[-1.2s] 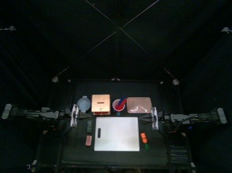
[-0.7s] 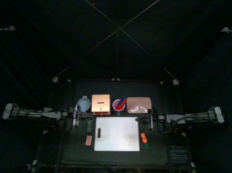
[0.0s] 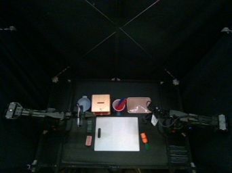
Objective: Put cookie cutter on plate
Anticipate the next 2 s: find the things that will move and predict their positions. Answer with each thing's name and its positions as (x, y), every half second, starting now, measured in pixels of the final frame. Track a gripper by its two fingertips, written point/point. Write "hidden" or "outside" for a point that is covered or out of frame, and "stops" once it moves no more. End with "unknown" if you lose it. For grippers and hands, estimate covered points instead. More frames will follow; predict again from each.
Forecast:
robot's right gripper: (144, 118)/(144, 118) (144, 120)/(148, 115) (143, 121)/(147, 116) (141, 117)/(143, 115) (139, 108)/(140, 107)

